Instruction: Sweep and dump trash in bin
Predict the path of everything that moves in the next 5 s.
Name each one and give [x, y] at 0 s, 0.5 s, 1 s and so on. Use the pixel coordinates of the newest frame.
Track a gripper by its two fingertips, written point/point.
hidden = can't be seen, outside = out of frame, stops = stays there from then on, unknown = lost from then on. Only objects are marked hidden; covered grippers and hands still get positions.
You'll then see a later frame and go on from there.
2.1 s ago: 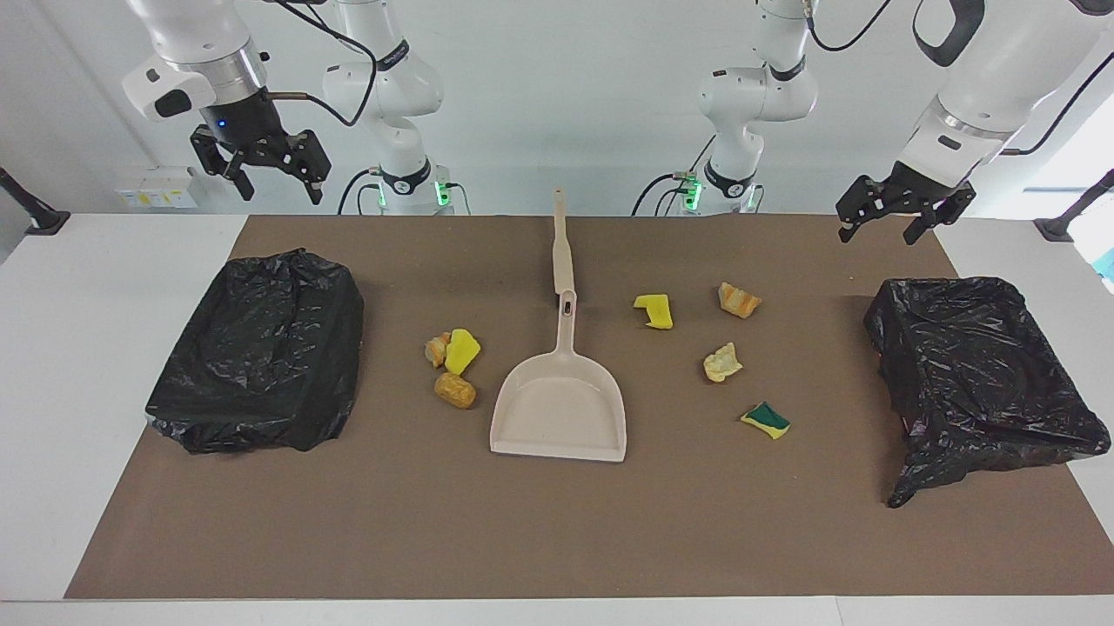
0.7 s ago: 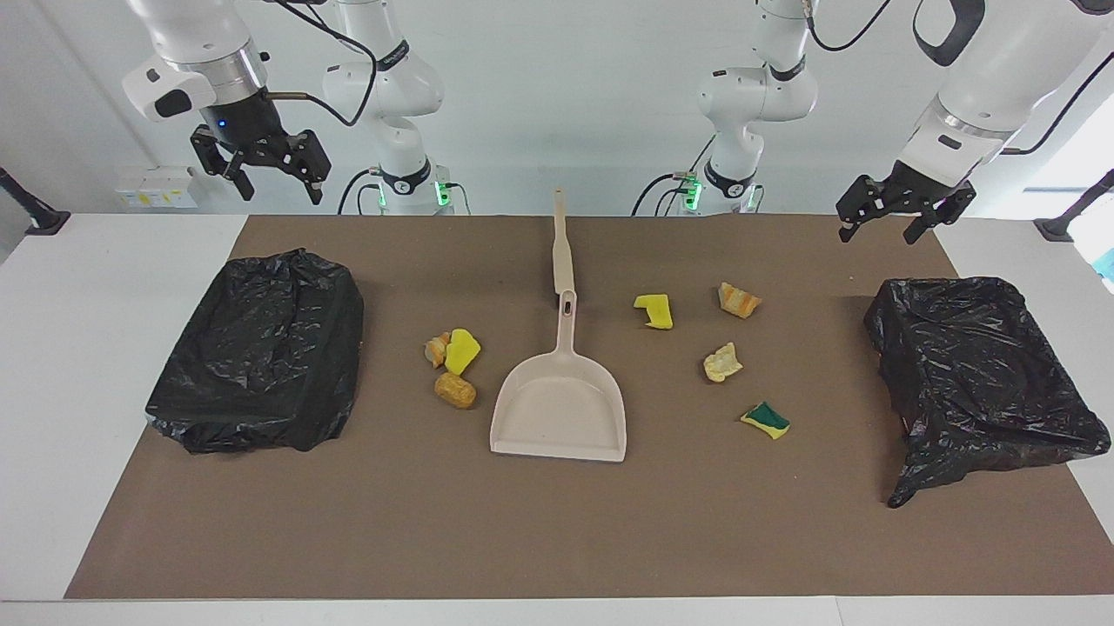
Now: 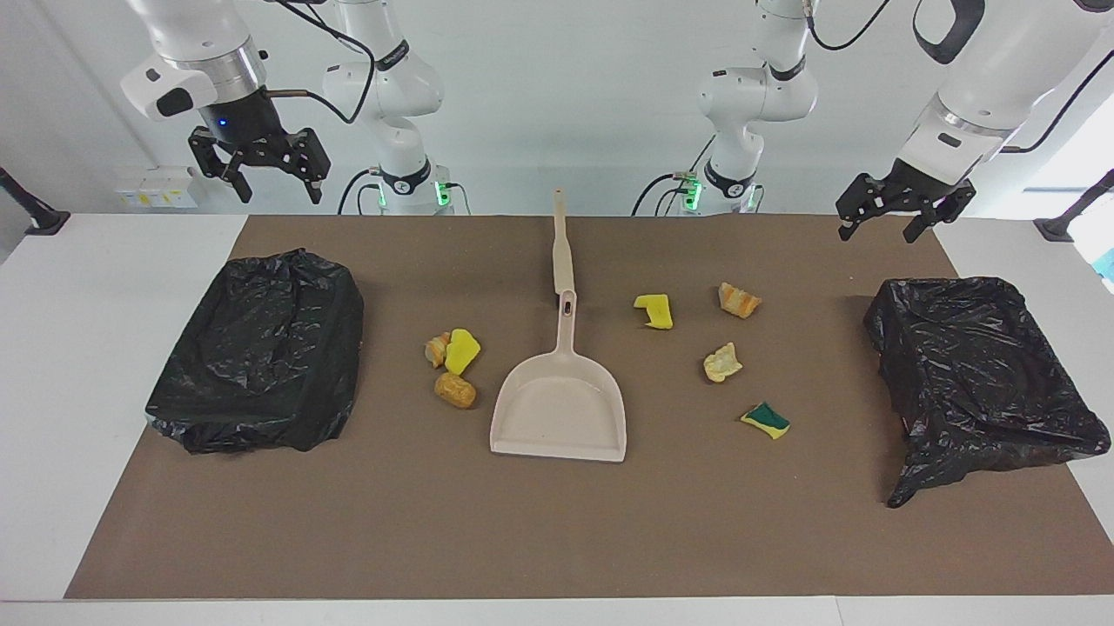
beige hand brush: [562, 254] [562, 254] [562, 254] [562, 254] [562, 254] [562, 254] [562, 254] [569, 259] [608, 278] [675, 292] [748, 294]
robot's left gripper: [847, 236]/[907, 237] [823, 231]/[883, 236] [744, 246]/[800, 253] [645, 253]/[696, 258] [566, 232]/[610, 236] [539, 217]/[580, 221] [535, 224]/[574, 226] [553, 231]/[564, 231] [591, 240]/[603, 238] [653, 276]/[666, 273] [715, 261]/[726, 254]
robot's right gripper: [250, 198]/[314, 200] [251, 200]/[315, 201] [245, 205]/[310, 207] [243, 207]/[309, 209] [243, 207]/[309, 209] [244, 207]/[310, 209] [253, 214]/[316, 215] [255, 215]/[318, 216] [255, 215]/[318, 217] [319, 267]/[379, 269] [424, 347]/[477, 353]

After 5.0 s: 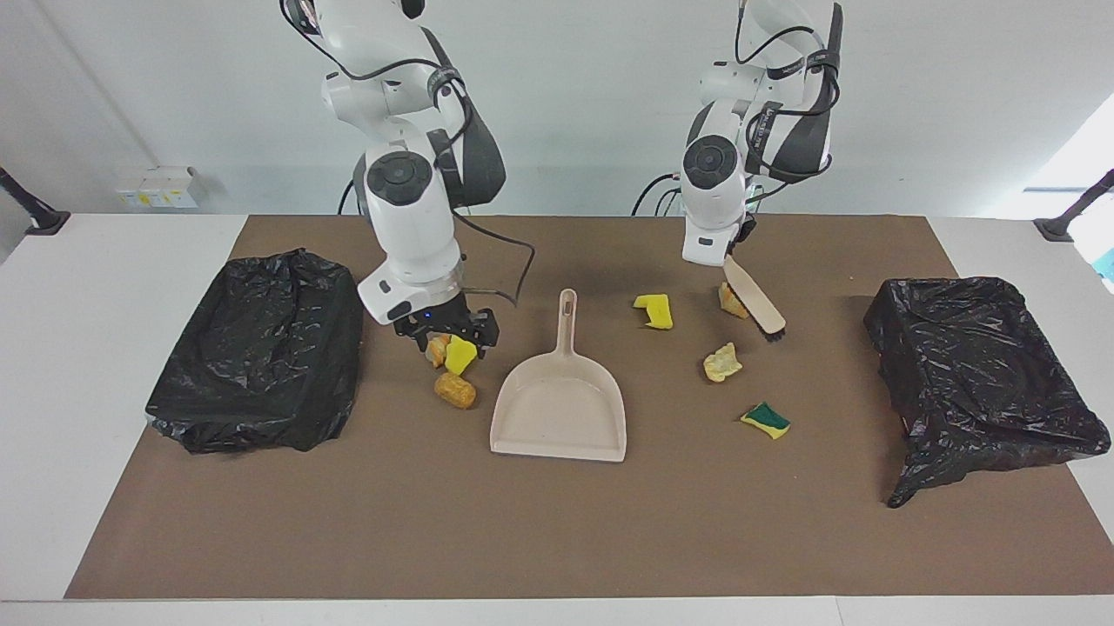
beige hand brush: [750, 294] [755, 266] [731, 289] [735, 309] [757, 327] [773, 359] [788, 392] [742, 357] [740, 337] [775, 351] [718, 343]
beige dustpan: [559, 398] [559, 398] [559, 398] [558, 398] [557, 398] [560, 366] [564, 333] [569, 306] [571, 306] [575, 308] [581, 308]
orange striped bread piece: [738, 301] [738, 301] [722, 309] [709, 324] [703, 332] [703, 332] [703, 332] [701, 329] [694, 318] [694, 318] [687, 313]
pale yellow scrap: [721, 362] [721, 362] [721, 362] [719, 365] [717, 372] [718, 374] [719, 376] [700, 363] [681, 346] [681, 349] [672, 346]
green and yellow sponge piece: [764, 419] [764, 419] [764, 419] [764, 419] [764, 419] [764, 419] [764, 419] [719, 380] [706, 373] [725, 381] [693, 376]
robot's left gripper: [716, 258]/[727, 252] [724, 234]/[735, 228] [705, 256]/[716, 252] [692, 277]/[703, 273] [732, 283]/[745, 281] [773, 334]/[787, 334] [778, 349]/[792, 350] [740, 307]/[753, 310] [741, 287]/[755, 289] [770, 311]/[783, 312] [717, 303]/[729, 305]
robot's right gripper: [427, 348]/[480, 354] [517, 349]/[566, 356] [540, 336]/[588, 341] [543, 317]/[585, 321] [555, 320]/[571, 321] [523, 309]/[539, 304] [492, 277]/[505, 269] [495, 262]/[504, 252] [498, 265]/[505, 255] [502, 270]/[509, 260] [508, 272]/[515, 262]

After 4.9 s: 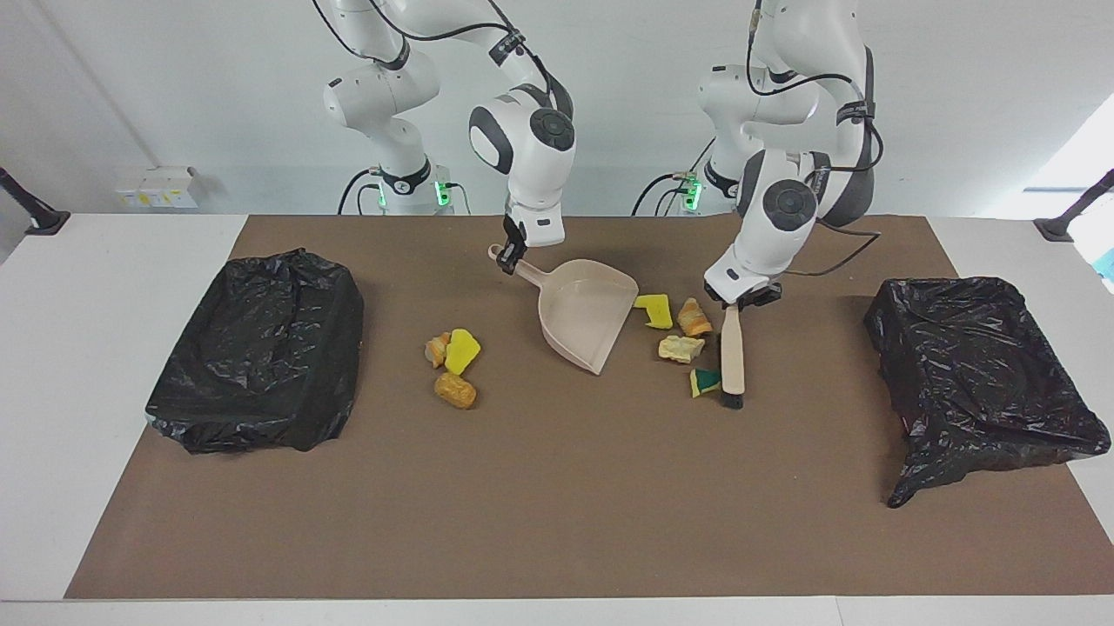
beige hand brush: [731, 349] [681, 325] [601, 291] [627, 299] [653, 308] [642, 301] [652, 307] [672, 322] [650, 313] [617, 287] [619, 290]
beige dustpan: [581, 308] [581, 308] [581, 308] [581, 308] [581, 308] [581, 308] [581, 308] [567, 306] [483, 298] [318, 287] [219, 277]
notched yellow sponge piece: [654, 311] [635, 297] [580, 284] [585, 291] [586, 292] [580, 291] [574, 290] [560, 286] [482, 274] [325, 265] [229, 259]
orange striped bread piece: [694, 318] [663, 299] [636, 316] [635, 317] [634, 317] [613, 314] [597, 311] [583, 308] [504, 302] [341, 298] [248, 291]
pale yellow scrap: [681, 349] [646, 337] [566, 315] [566, 318] [566, 318] [565, 318] [564, 318] [547, 313] [459, 302] [292, 293] [195, 286]
green and yellow sponge piece: [707, 381] [655, 362] [580, 336] [589, 340] [591, 342] [592, 343] [592, 343] [573, 341] [476, 335] [300, 331] [212, 322]
robot's left gripper: [728, 309]/[741, 310] [674, 287]/[686, 288] [599, 252]/[610, 254] [635, 261]/[647, 262] [676, 274]/[688, 275] [622, 257]/[633, 258] [648, 273]/[660, 273] [658, 287]/[670, 287] [634, 277]/[645, 276] [601, 253]/[612, 252] [610, 263]/[632, 261]
robot's right gripper: [508, 272]/[515, 262] [508, 272]/[515, 262] [508, 272]/[515, 262] [508, 272]/[515, 262] [508, 272]/[515, 262] [508, 272]/[515, 262] [508, 272]/[515, 262] [498, 267]/[507, 257] [413, 237]/[427, 228] [240, 221]/[257, 212] [118, 215]/[135, 205]

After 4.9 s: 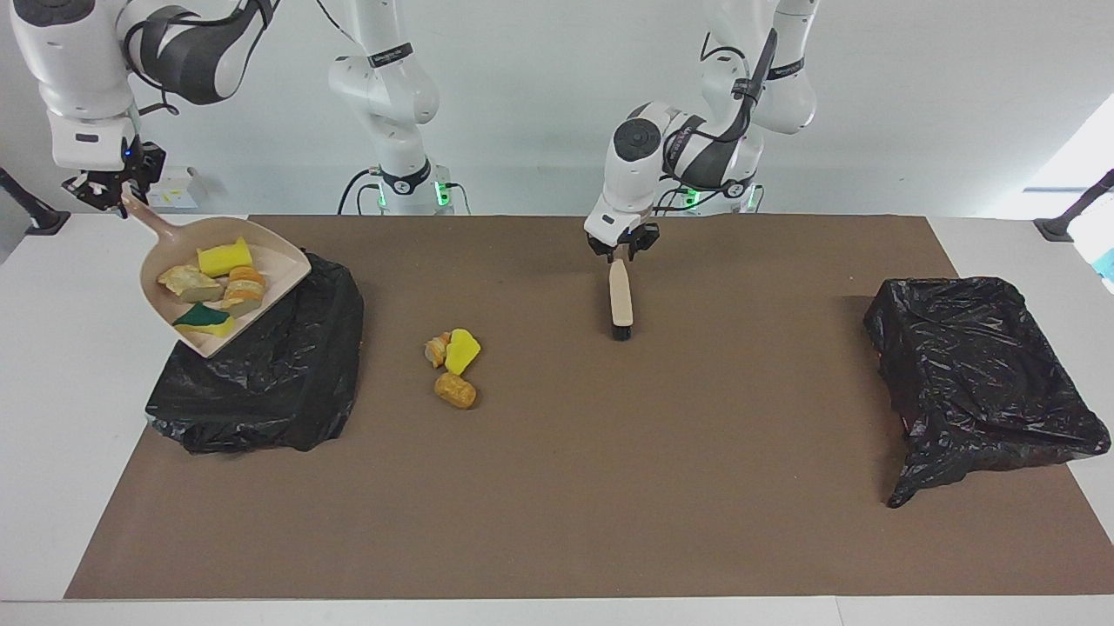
beige dustpan: [218, 277] [233, 283] [226, 272] [219, 249] [226, 221] [230, 192] [296, 232] [423, 328] [523, 457] [577, 476] [621, 465]
notched yellow sponge piece: [225, 257] [263, 275] [284, 282] [294, 292] [291, 294] [287, 292] hidden [287, 292] stops
orange striped bread piece: [244, 289] [287, 306] [298, 313] hidden hidden [242, 327] [232, 330] stops
pale yellow scrap: [190, 283] [240, 306] [266, 315] [285, 313] [308, 303] [320, 301] stops
green and yellow sponge piece: [205, 320] [263, 336] [285, 342] [298, 348] stops
robot's left gripper: [609, 261]/[628, 259] [636, 285]/[680, 281] [733, 285]/[782, 285] [806, 267]/[856, 270] [843, 240]/[899, 242] stops
robot's right gripper: [122, 213]/[139, 204] [126, 232]/[138, 219] [120, 238]/[125, 222] [112, 207]/[117, 190] [122, 173]/[128, 156] [109, 128]/[120, 113] [197, 150]/[216, 142] [372, 240]/[391, 236] [514, 357]/[533, 357] [583, 389]/[600, 388] [599, 376]/[616, 375]

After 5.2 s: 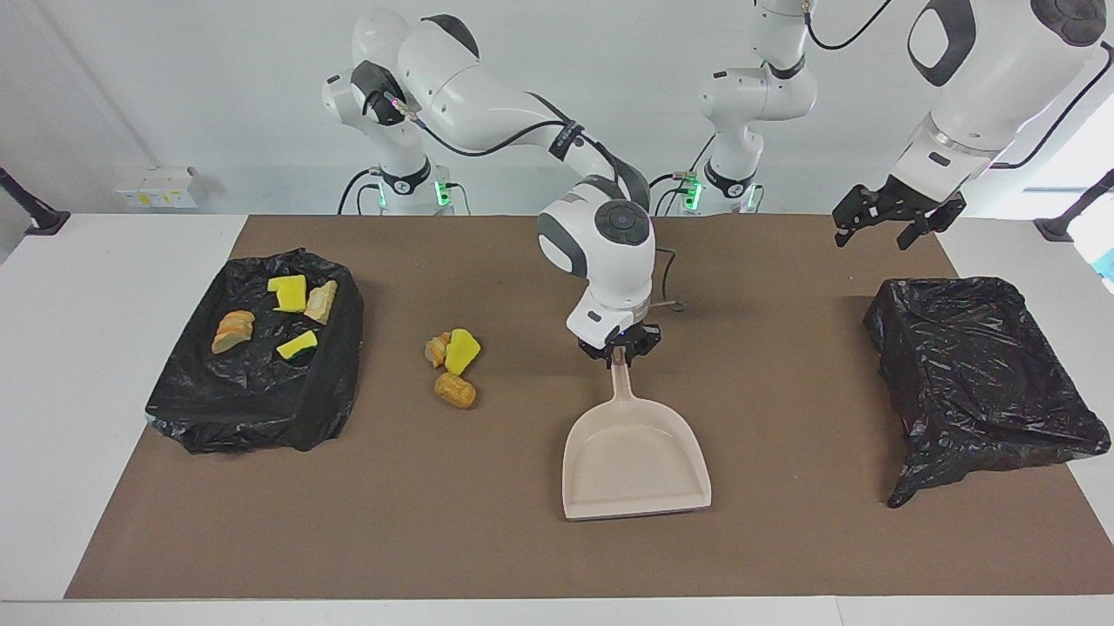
beige hand brush: hidden hidden hidden [613, 283] [613, 283] [613, 283] [613, 283] [602, 282] [554, 276] [470, 291] [384, 341]
beige dustpan: [634, 454] [618, 469] stops
robot's left gripper: [843, 242]/[901, 244] [841, 243]/[899, 245] [844, 242]/[902, 244] [832, 252]/[891, 254] [755, 287]/[812, 289] [672, 342]/[727, 339] [622, 363]/[677, 361] [603, 372]/[657, 372] [585, 385]/[635, 386] [596, 389]/[623, 389] [602, 390]/[619, 390]
robot's right gripper: [609, 367]/[626, 365] [598, 377]/[615, 377] [585, 370]/[631, 368] [584, 270]/[637, 265] [592, 240]/[637, 237] [595, 243]/[637, 240] [607, 244]/[628, 243] [605, 246]/[616, 245] [551, 233]/[563, 233] [454, 235]/[467, 236] [378, 290]/[392, 291]

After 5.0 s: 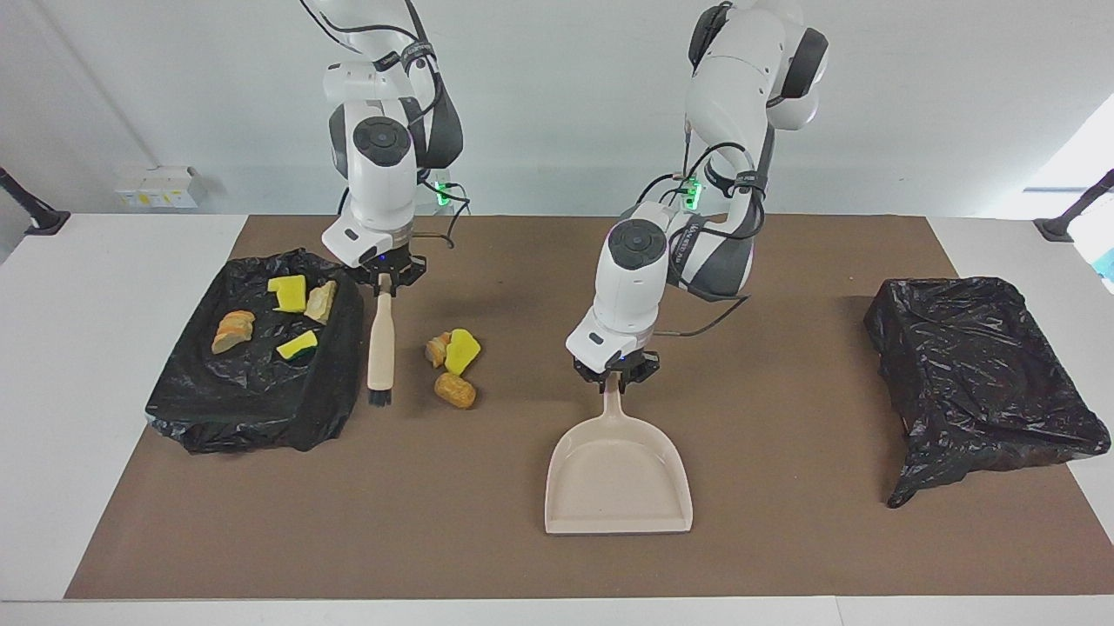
beige hand brush: [381, 343] [406, 356] [474, 350] [488, 348] [443, 324] [505, 330] [561, 342] [511, 349] [492, 390] [557, 374] [548, 346]
beige dustpan: [618, 471] [654, 463] [657, 438] [631, 391] [622, 367] [615, 367] [613, 367] [611, 367] [608, 368] [607, 369] [616, 373]
small croissant piece: [439, 348] [439, 348] [487, 337] [515, 334] [517, 334] [533, 333] [583, 336] [592, 339] [586, 341] [585, 341] [593, 345]
yellow sponge wedge: [461, 349] [461, 349] [501, 346] [531, 348] [533, 348] [551, 346] [605, 347] [616, 348] [613, 348] [613, 345] [623, 349]
golden brown nugget: [454, 389] [454, 389] [500, 388] [526, 389] [527, 390] [537, 391] [558, 417] [549, 399] [548, 398] [594, 380] [615, 381]
robot's left gripper: [603, 390]/[619, 390] [657, 376]/[674, 379] [704, 365]/[719, 375] [708, 354]/[713, 370] [692, 342]/[695, 356] [682, 343]/[686, 356] [680, 341]/[683, 354] [679, 340]/[684, 353] [674, 334]/[680, 347] [672, 332]/[678, 345] [680, 341]/[686, 354]
robot's right gripper: [378, 292]/[392, 292] [398, 311]/[412, 311] [463, 309]/[476, 307] [479, 305]/[491, 304] [436, 273]/[449, 273] [488, 291]/[500, 290] [564, 298]/[576, 297] [506, 295]/[520, 293] [444, 351]/[457, 348] [538, 325]/[551, 321] [542, 304]/[555, 302]

